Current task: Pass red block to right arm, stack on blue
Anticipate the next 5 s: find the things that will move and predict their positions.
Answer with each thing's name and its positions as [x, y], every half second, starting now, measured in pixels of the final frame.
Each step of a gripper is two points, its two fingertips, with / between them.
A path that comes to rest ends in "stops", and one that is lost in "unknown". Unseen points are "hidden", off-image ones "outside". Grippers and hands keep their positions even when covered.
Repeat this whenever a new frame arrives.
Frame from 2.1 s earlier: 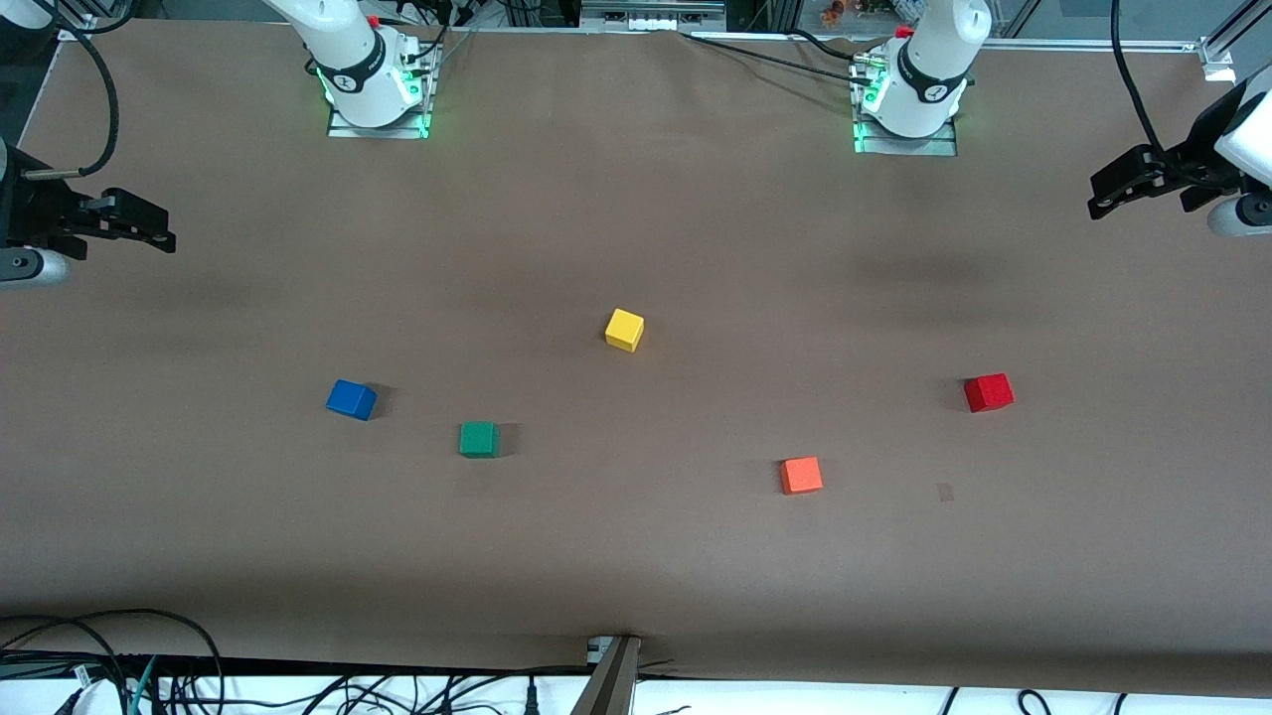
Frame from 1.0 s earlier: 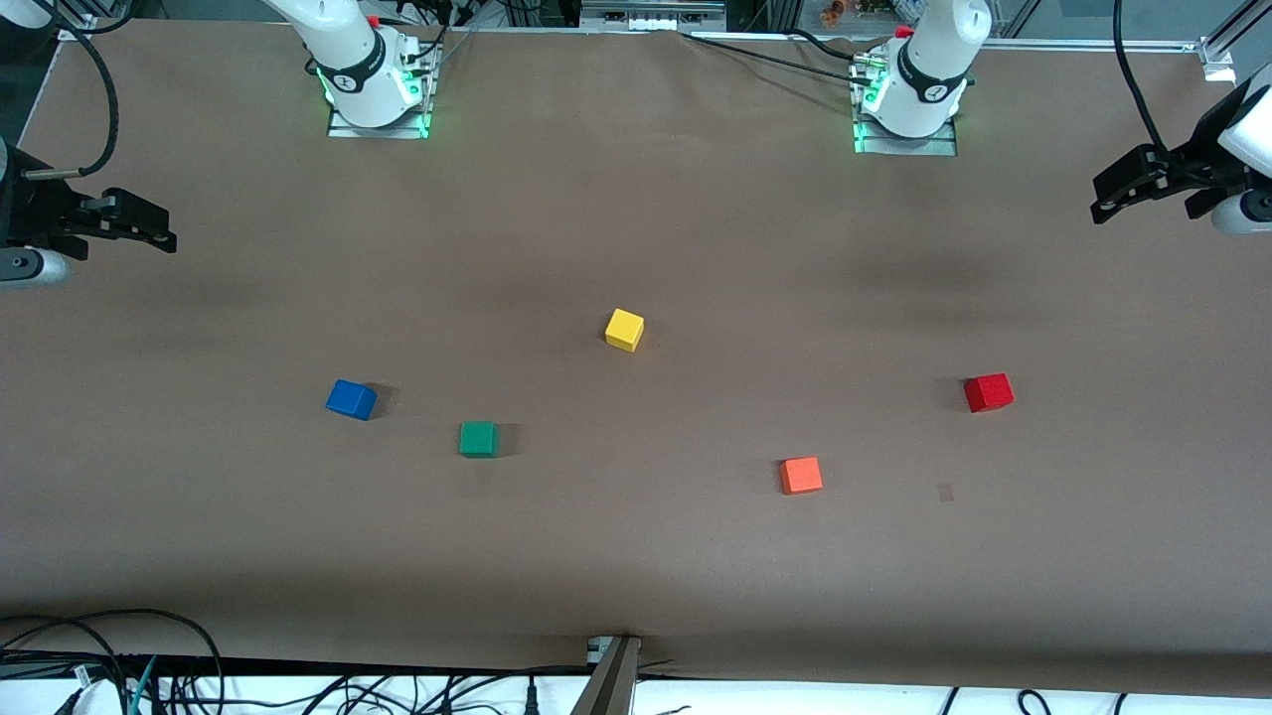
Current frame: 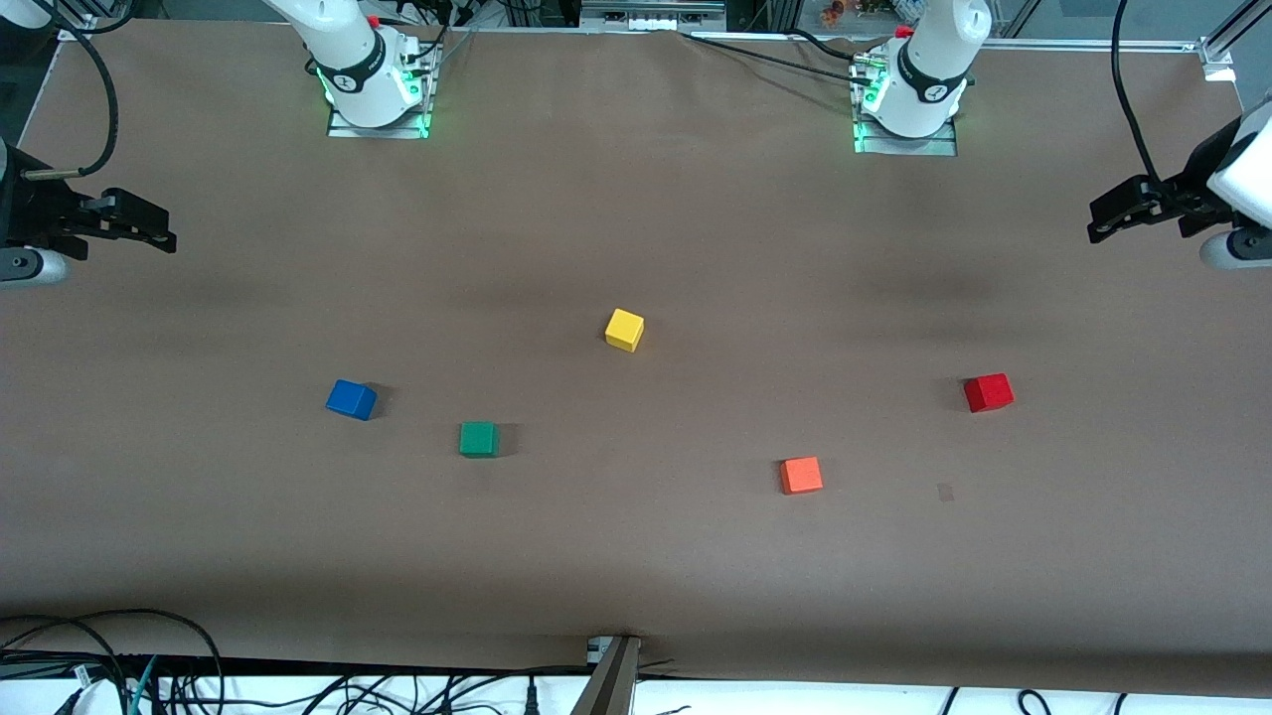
red block: [988, 393] [988, 393] [988, 393] [988, 393] [988, 393] [988, 393] [983, 395] [968, 400] [952, 405] [914, 405] [850, 401]
robot's left gripper: [1094, 233]/[1178, 228] [1081, 265]/[1159, 259] [1073, 284]/[1144, 275] [1039, 312]/[1102, 303] [1004, 356]/[1062, 349] [975, 390]/[1027, 384] [969, 391]/[1019, 385] [973, 391]/[1004, 390] [952, 390]/[985, 397] [899, 390]/[929, 409] [836, 378]/[856, 408]
robot's right gripper: [88, 251]/[169, 245] [88, 251]/[169, 245] [88, 252]/[169, 245] [88, 252]/[169, 245] [88, 252]/[169, 245] [87, 252]/[169, 245] [87, 252]/[169, 245] [86, 254]/[168, 247] [88, 261]/[170, 254] [146, 280]/[220, 269] [226, 294]/[281, 280]

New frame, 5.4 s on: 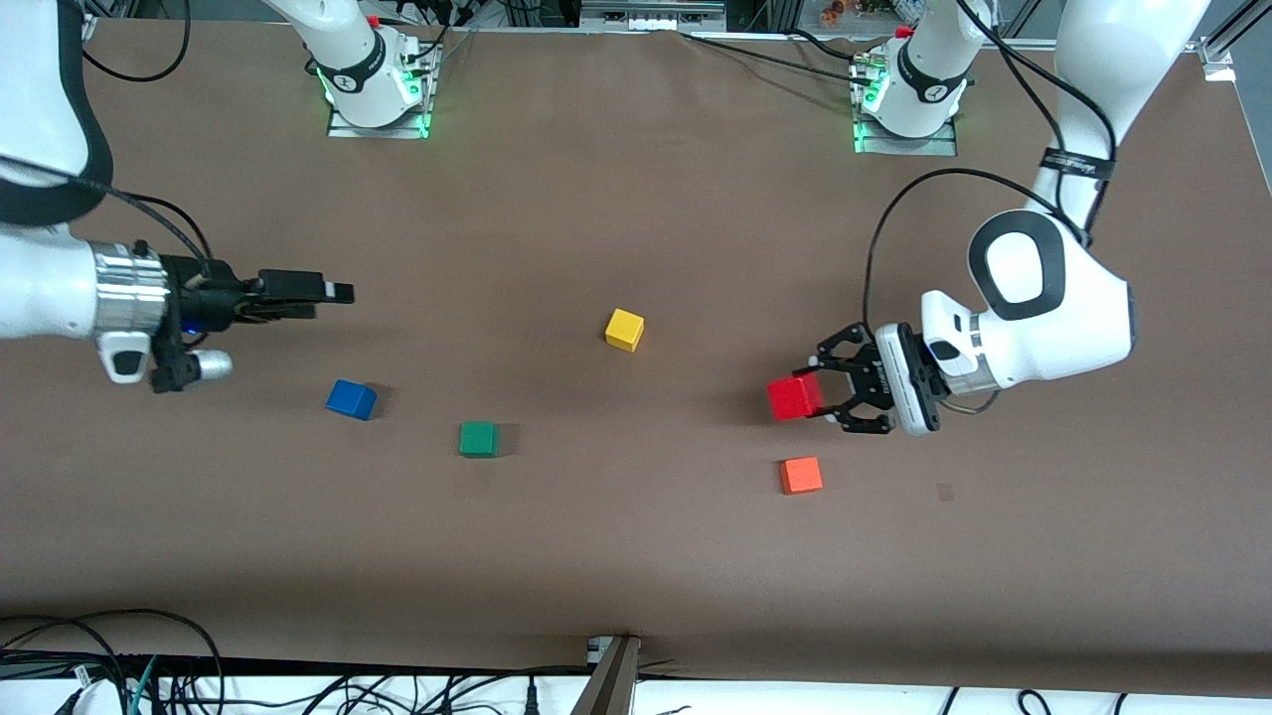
red block: [793, 397] [713, 351] [633, 304] [584, 281] [564, 274] [564, 276] [566, 276] [566, 278] [515, 298] [445, 326] [393, 350]
robot's left gripper: [795, 376]/[807, 412] [717, 330]/[718, 370] [644, 284]/[638, 325] [586, 257]/[579, 298] [576, 255]/[569, 297] [576, 256]/[570, 298] [576, 256]/[570, 298] [576, 257]/[570, 299] [579, 255]/[571, 305] [621, 281]/[614, 352] [763, 361]/[766, 432]
robot's right gripper: [315, 309]/[351, 294] [408, 320]/[418, 312] [498, 300]/[502, 297] [532, 283]/[535, 280] [541, 256]/[544, 250] [552, 266]/[554, 264] [556, 280]/[557, 281] [575, 279]/[578, 280] [576, 280]/[578, 282] [505, 316]/[513, 314] [347, 366]/[377, 362]

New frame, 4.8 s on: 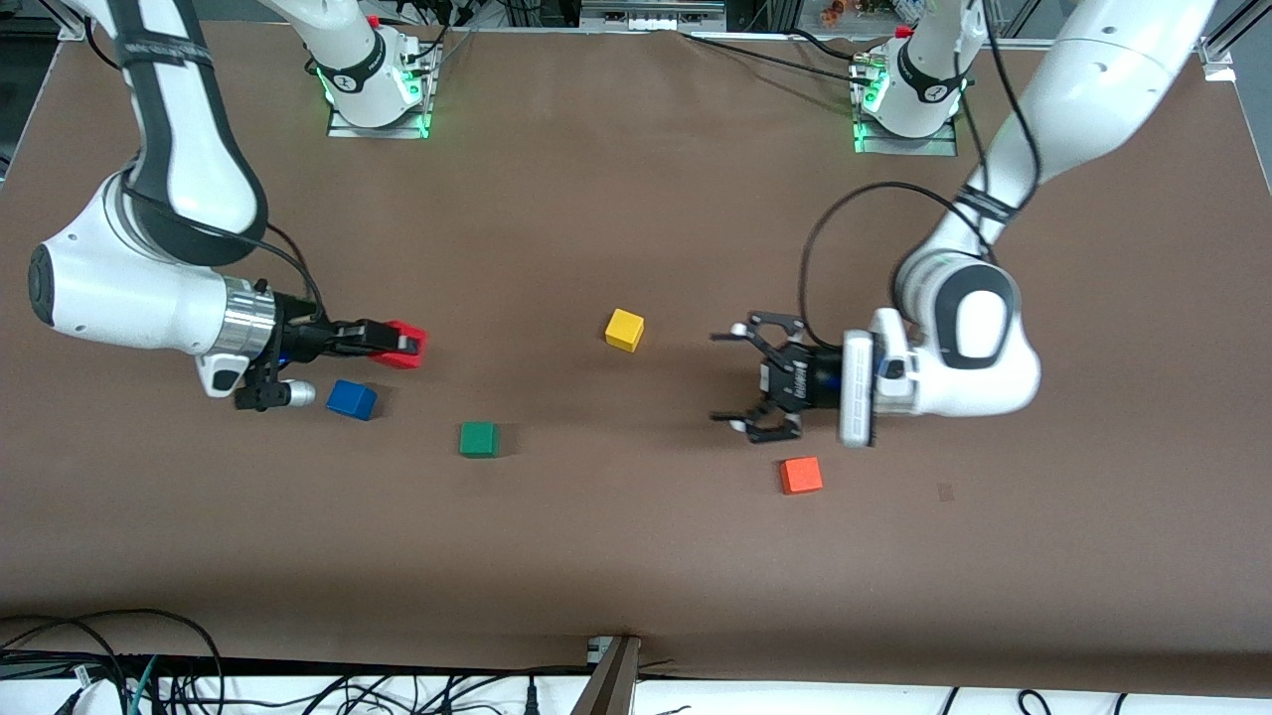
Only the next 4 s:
red block: [401, 344] [378, 362] [355, 379] [332, 397] stops
robot's left gripper: [710, 340]/[710, 412] [865, 387]/[878, 454] [1044, 384]/[1088, 442] [1145, 327]/[1222, 369] [1203, 305]/outside [1210, 291]/outside [1180, 268]/[1270, 285] [1139, 230]/[1223, 227] [1127, 238]/[1204, 231]
robot's right gripper: [391, 352]/[415, 348] [313, 391]/[346, 387] [315, 403]/[348, 399] [315, 402]/[348, 398] [317, 399]/[350, 396] [286, 415]/[343, 408] [198, 383]/[265, 373] [157, 320]/[228, 315] [125, 258]/[205, 253]

